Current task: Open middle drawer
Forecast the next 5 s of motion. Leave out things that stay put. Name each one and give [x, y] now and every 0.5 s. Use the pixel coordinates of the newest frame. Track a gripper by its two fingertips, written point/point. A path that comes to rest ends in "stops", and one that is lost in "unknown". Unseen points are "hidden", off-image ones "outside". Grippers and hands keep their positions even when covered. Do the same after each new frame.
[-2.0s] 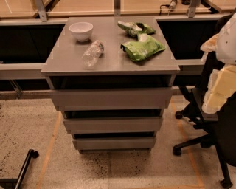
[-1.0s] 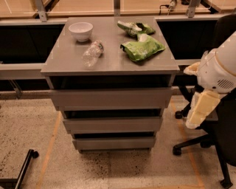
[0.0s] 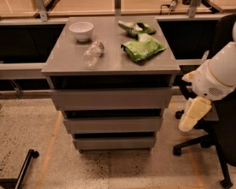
robot gripper: [183, 129]/[183, 79] [170, 129]/[172, 87] [169, 134]/[174, 92] [167, 138]/[174, 97] [163, 139]/[169, 101] [159, 140]/[164, 104] [155, 141]/[160, 107] [151, 142]/[159, 109] [145, 144]/[153, 112] [142, 143]/[149, 113] [140, 142]/[147, 114]

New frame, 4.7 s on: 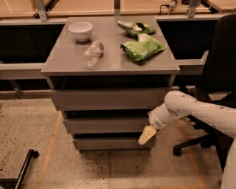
gray drawer: [113, 123] [113, 123] [113, 123] [113, 123] [113, 123] [113, 124] [113, 126] [113, 128] [113, 129] [113, 131] [113, 132]
robot gripper: [141, 143]/[148, 114] [139, 141]/[147, 114] [137, 140]/[145, 114] [136, 140]/[145, 115] [134, 140]/[145, 115] [136, 136]/[142, 118] [137, 132]/[140, 121] [137, 131]/[139, 124] [135, 137]/[138, 126] [133, 145]/[138, 128] [133, 150]/[139, 132]

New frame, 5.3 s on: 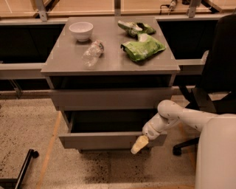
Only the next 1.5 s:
gray drawer: [113, 133] [112, 140] [113, 147] [113, 152]
robot gripper: [133, 152]/[139, 135] [135, 154]/[138, 144] [134, 160]/[139, 147] [134, 166]/[140, 147]

